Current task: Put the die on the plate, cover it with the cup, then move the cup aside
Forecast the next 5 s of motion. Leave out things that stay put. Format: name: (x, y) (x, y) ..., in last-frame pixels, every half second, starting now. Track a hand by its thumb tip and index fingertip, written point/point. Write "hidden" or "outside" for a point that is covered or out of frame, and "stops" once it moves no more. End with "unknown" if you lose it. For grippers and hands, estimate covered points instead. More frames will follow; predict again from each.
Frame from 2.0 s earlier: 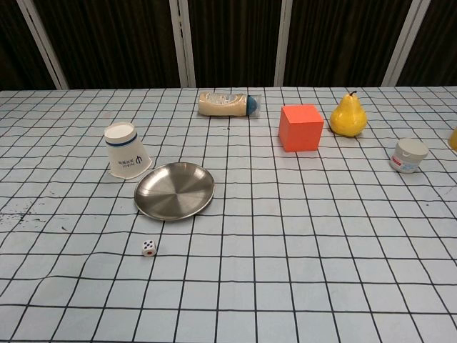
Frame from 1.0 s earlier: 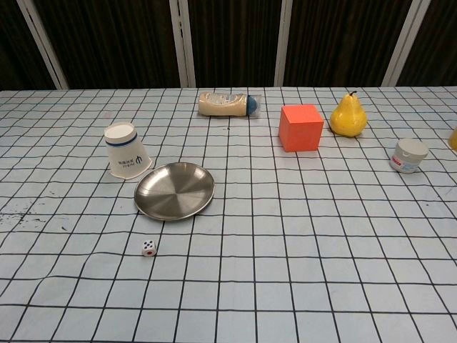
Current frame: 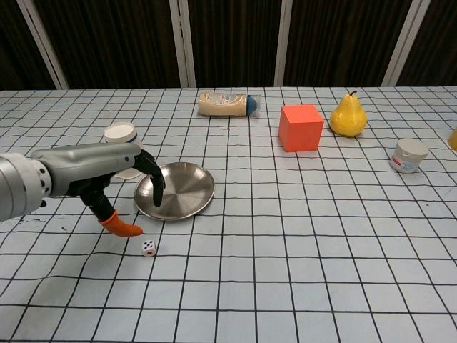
small white die: (149, 248) (149, 248) (149, 248) (149, 248) (149, 248) (148, 248) (146, 250) (145, 247) (149, 233) (167, 199) (189, 191)
robot hand with orange thumb: (141, 232)/(157, 205) (143, 232)/(150, 214) (139, 241)/(149, 223) (138, 250)/(152, 229) (137, 255)/(153, 234) (141, 259)/(155, 239) (142, 258)/(151, 241) (143, 253)/(149, 241) (147, 239)/(153, 227) (166, 204)/(170, 192) (189, 197)/(192, 185)

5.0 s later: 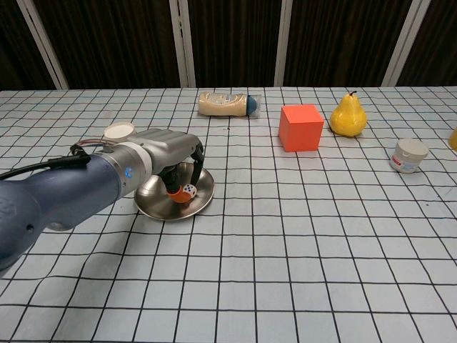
robot hand with orange thumb: (189, 197)/(192, 185) (181, 186)/(186, 171) (162, 166)/(181, 120) (125, 117)/(141, 62) (96, 124)/(109, 81) (97, 142)/(108, 109) (109, 144)/(119, 113) (113, 142)/(123, 117) (116, 142)/(125, 118) (117, 143)/(125, 121) (119, 137)/(127, 114)

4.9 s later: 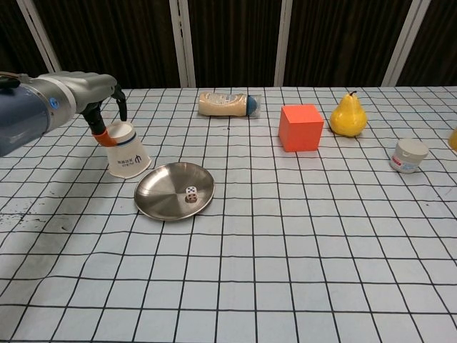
white paper cup with blue stripe: (126, 151) (147, 122) (171, 139) (185, 163) (188, 171) (181, 171) (186, 178) (188, 178) (181, 180) (172, 181) (191, 179)
robot hand with orange thumb: (116, 144)/(124, 121) (134, 112)/(140, 84) (157, 127)/(166, 103) (172, 151)/(182, 128) (177, 159)/(188, 136) (173, 161)/(186, 138) (178, 169)/(192, 145) (179, 170)/(194, 147) (170, 173)/(186, 148) (163, 174)/(177, 149) (191, 175)/(205, 149)

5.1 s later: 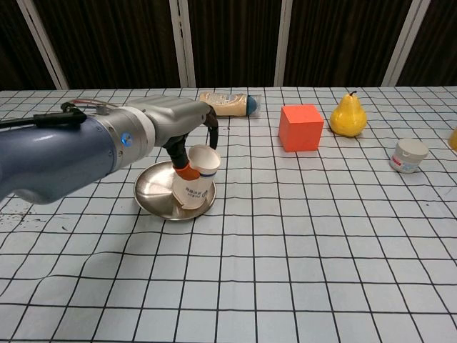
white paper cup with blue stripe: (196, 178) (179, 184) (162, 180) (184, 171) (171, 180) (140, 169) (144, 147) (141, 112) (54, 112) (31, 138) (49, 152)
robot hand with orange thumb: (199, 175)/(213, 149) (171, 182)/(186, 154) (152, 177)/(166, 151) (184, 173)/(197, 146) (184, 190)/(200, 162) (146, 174)/(161, 148) (148, 151)/(161, 120) (138, 115)/(148, 78) (48, 111)/(52, 78) (28, 136)/(27, 106) (49, 150)/(50, 123)

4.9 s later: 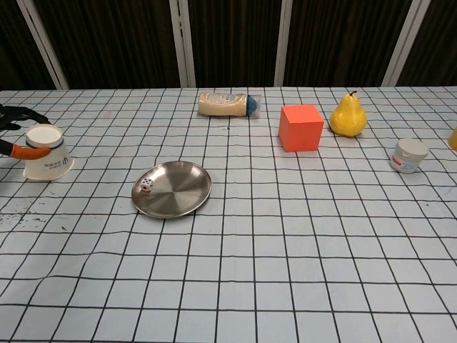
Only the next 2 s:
robot hand with orange thumb: (50, 151)/(49, 124) (47, 146)/(51, 120) (46, 149)/(46, 104) (31, 114)/(16, 44) outside

